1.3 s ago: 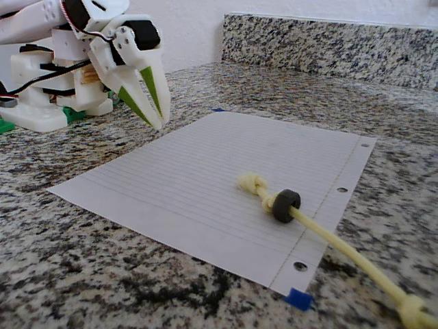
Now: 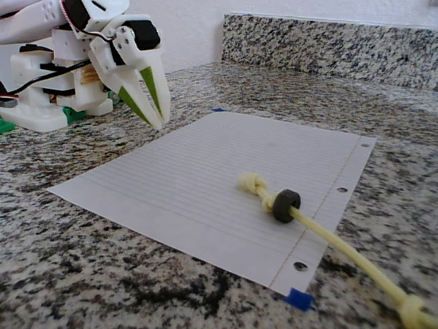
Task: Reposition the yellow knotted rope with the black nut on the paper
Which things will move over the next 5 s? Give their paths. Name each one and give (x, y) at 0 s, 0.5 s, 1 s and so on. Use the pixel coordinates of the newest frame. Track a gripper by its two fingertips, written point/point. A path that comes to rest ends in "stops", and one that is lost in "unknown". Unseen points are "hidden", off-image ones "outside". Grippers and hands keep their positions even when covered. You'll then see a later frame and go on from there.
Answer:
yellow knotted rope with black nut: (330, 239) (330, 239) (330, 239) (330, 239) (330, 239) (330, 239) (330, 239) (331, 239) (316, 222) (290, 194) (264, 166)
white gripper with green fingers: (158, 130)/(166, 123) (161, 119)/(169, 114) (164, 109)/(172, 104) (171, 104)/(179, 100) (190, 123)/(202, 117) (209, 141)/(225, 135) (233, 164)/(255, 155) (247, 184)/(270, 174) (245, 154)/(266, 145) (239, 95)/(259, 87) (233, 36)/(251, 29)

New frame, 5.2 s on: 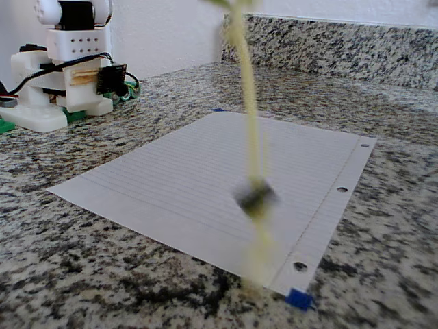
yellow knotted rope with black nut: (253, 154) (177, 143) (100, 132) (160, 141) (198, 150) (204, 155) (209, 160) stops
white gripper with green fingers: (231, 12)/(248, 5) (171, 10)/(189, 4) (111, 8)/(130, 3) (175, 54)/(189, 45) (207, 84)/(222, 73) (190, 91)/(218, 80) (174, 99)/(214, 86) (180, 136)/(226, 128) (182, 164)/(230, 157) (182, 187)/(228, 178) (180, 200)/(221, 191)

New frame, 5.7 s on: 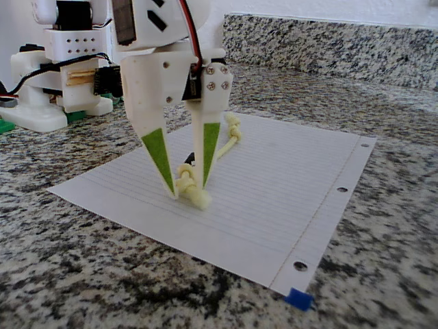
yellow knotted rope with black nut: (207, 162) (205, 162) (136, 113) (58, 57) (115, 104) (154, 134) (165, 140) (177, 146) (183, 149) stops
white gripper with green fingers: (175, 200)/(202, 193) (161, 181)/(189, 175) outside outside outside (162, 58)/(177, 44) (184, 73)/(196, 63) (206, 88)/(215, 81) (216, 97)/(224, 92) (207, 105)/(217, 98) (196, 141)/(206, 138)

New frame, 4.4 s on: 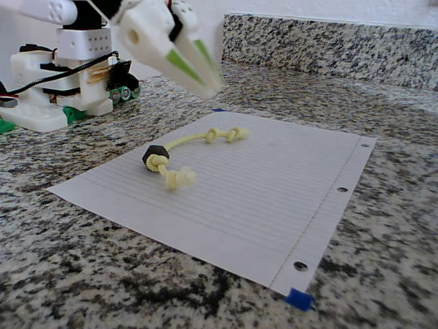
white gripper with green fingers: (209, 97)/(220, 90) (198, 134)/(208, 130) (187, 171)/(196, 170) (198, 164)/(206, 163) (214, 146)/(222, 144) (224, 139)/(232, 137) (227, 150)/(233, 148) (229, 151)/(235, 149) (230, 149)/(237, 147) (235, 130)/(242, 126) (243, 99)/(249, 93)

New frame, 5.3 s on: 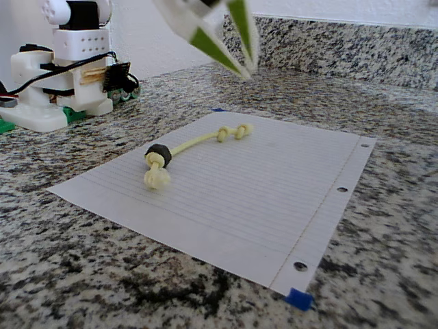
white gripper with green fingers: (248, 80)/(254, 73) (191, 84)/(198, 80) (168, 100)/(175, 95) (154, 119)/(160, 114) (154, 125)/(160, 120) (158, 128)/(165, 123) stops

